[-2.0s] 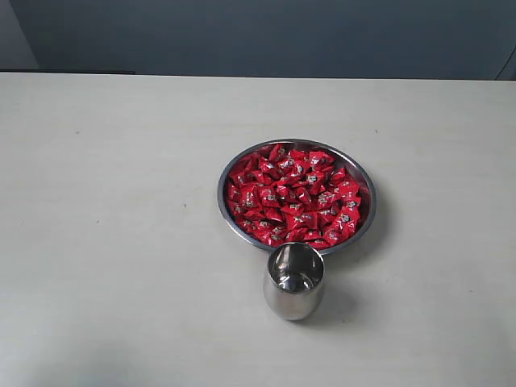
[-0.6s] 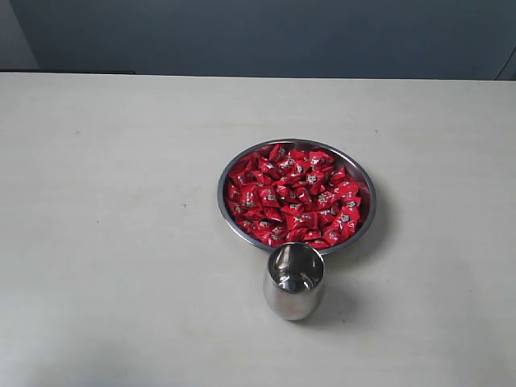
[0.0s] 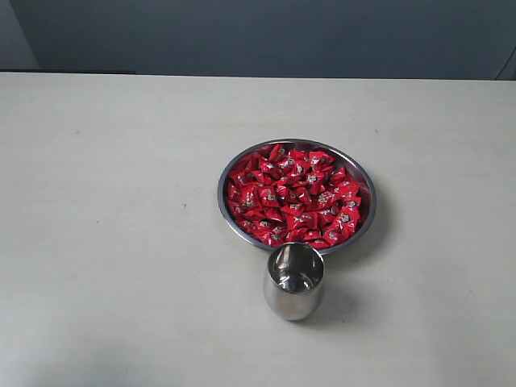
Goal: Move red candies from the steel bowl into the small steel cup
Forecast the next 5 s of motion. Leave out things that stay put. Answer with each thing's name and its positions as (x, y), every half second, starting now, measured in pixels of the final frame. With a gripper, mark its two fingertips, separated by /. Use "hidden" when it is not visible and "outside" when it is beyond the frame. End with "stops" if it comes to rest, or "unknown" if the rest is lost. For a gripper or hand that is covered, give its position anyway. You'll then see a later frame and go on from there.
robot's right gripper: outside (441, 22)/(442, 22) (355, 127)/(356, 127) (306, 166)/(306, 166) (298, 173)/(312, 169) (288, 179)/(308, 175) (284, 196)/(308, 192) (285, 201)/(307, 197) (292, 201)/(303, 199) (290, 168)/(302, 165) (310, 175)/(322, 173)

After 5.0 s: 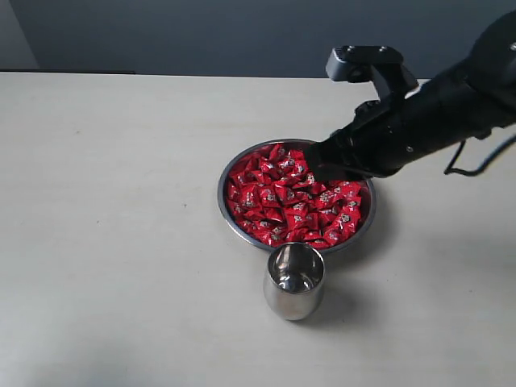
red wrapped candy: (285, 193) (285, 193) (285, 193) (285, 193) (285, 193) (285, 193) (283, 193) hidden hidden hidden (283, 179)
robot's right gripper: (310, 175)/(322, 173) (282, 238)/(295, 233) (277, 259)/(290, 253) (263, 234)/(286, 223) (290, 127)/(315, 120) (273, 169)/(293, 161) (276, 192)/(296, 183) (267, 199)/(297, 190) (267, 200)/(294, 192) (269, 205)/(291, 198) (275, 184)/(285, 181)

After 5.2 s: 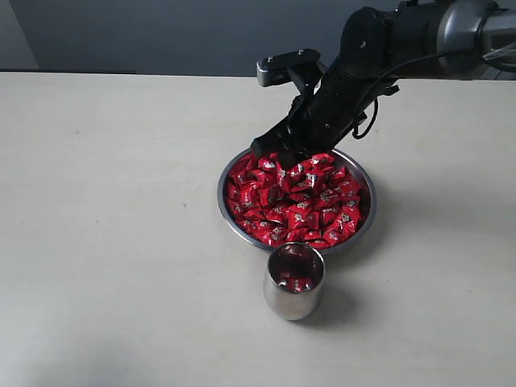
red wrapped candy: (314, 181) (314, 181) hidden hidden hidden hidden hidden hidden (302, 281) stops
red wrapped candy: (283, 179) (288, 199) (285, 202) stops
robot's right gripper: (276, 165)/(286, 162) (285, 185)/(295, 181) (281, 198)/(298, 191) (278, 190)/(295, 184) (284, 190)/(293, 186) (289, 167)/(299, 163) (312, 178)/(324, 175) (281, 250)/(293, 243) (283, 263)/(296, 255) (274, 260)/(297, 247) (292, 138)/(317, 131)

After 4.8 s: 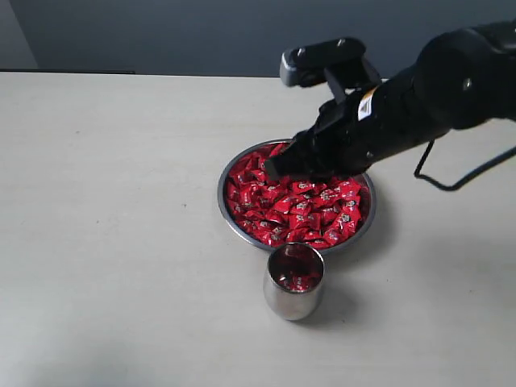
robot's right gripper: (282, 174)/(306, 166) (294, 153)/(316, 147) (310, 174)/(329, 167) (303, 184)/(322, 178) (303, 191)/(323, 185) (300, 199)/(320, 194) (294, 194)/(313, 189) (294, 191)/(313, 185) (308, 183)/(329, 176) (312, 194)/(334, 189) (304, 200)/(327, 203)

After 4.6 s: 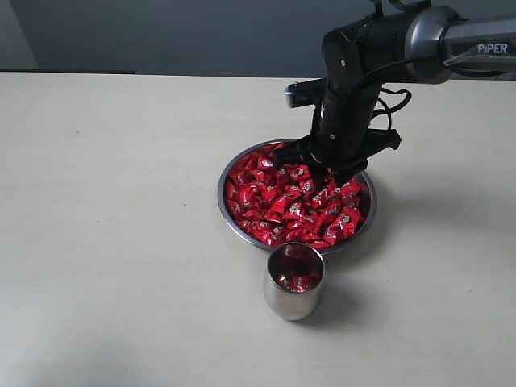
red wrapped candy: (320, 199) (321, 199) (322, 199) (322, 199) (330, 176) (314, 186) (295, 238) (294, 263) (297, 268) (298, 268) (308, 277)
robot's right gripper: (312, 191)/(334, 187) (303, 197)/(325, 201) (304, 197)/(327, 200) (319, 197)/(319, 197) (326, 169)/(326, 169) (317, 164)/(317, 164) (289, 242)/(289, 242) (291, 255)/(292, 255) (280, 265)/(309, 251) (286, 262)/(314, 247) (284, 258)/(311, 242)

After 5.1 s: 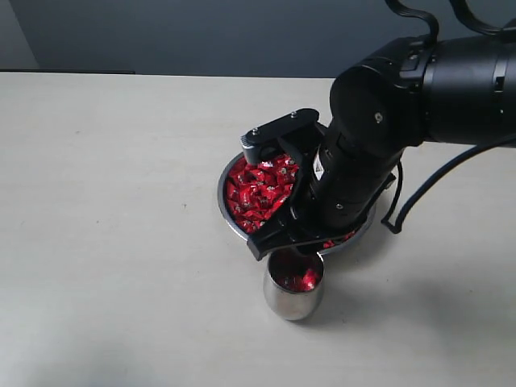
red wrapped candy: (281, 202) (281, 202) (281, 202) (281, 202) (281, 202) (281, 202) (281, 202) (284, 202) (286, 202) (288, 184) hidden
robot's right gripper: (283, 257)/(311, 242) (303, 178)/(331, 162) (325, 119)/(355, 114) (277, 190)/(302, 190) (274, 160)/(299, 165) (276, 182)/(301, 189) (266, 190)/(291, 197) (266, 205)/(291, 212) (273, 205)/(287, 208) (277, 198)/(290, 201) (306, 173)/(321, 172)

